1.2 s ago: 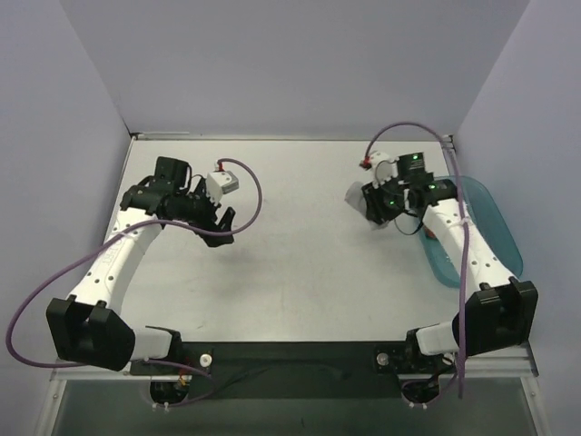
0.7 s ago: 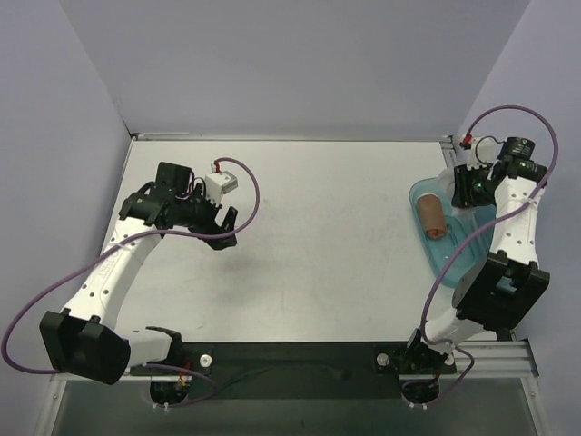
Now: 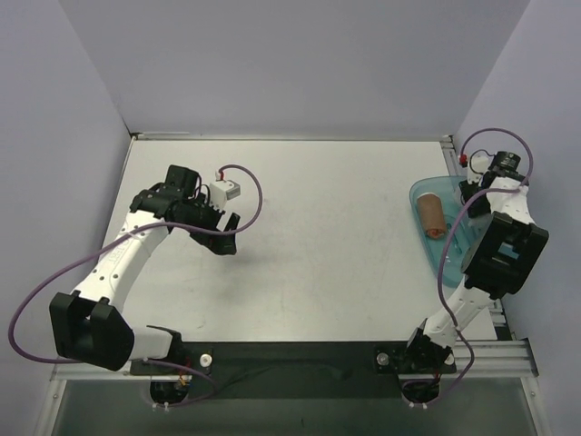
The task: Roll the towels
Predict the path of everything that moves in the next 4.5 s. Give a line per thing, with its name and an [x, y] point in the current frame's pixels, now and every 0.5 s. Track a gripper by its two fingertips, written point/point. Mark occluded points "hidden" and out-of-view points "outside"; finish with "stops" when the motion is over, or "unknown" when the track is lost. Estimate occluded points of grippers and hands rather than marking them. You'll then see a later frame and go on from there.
robot's left gripper: [216, 236]/[235, 251] [214, 238]/[234, 253] [213, 239]/[233, 253] [213, 239]/[233, 254] [213, 240]/[233, 254] [213, 240]/[233, 254] [213, 240]/[233, 254] [214, 231]/[234, 246] [202, 217]/[224, 227] [196, 236]/[218, 244]
robot's right gripper: [471, 215]/[481, 213] [464, 218]/[473, 215] [467, 220]/[477, 216] [469, 221]/[479, 218] [469, 223]/[482, 219] [465, 228]/[487, 222] [460, 229]/[488, 223] [456, 223]/[490, 218] [422, 206]/[459, 197] [355, 263]/[382, 253]

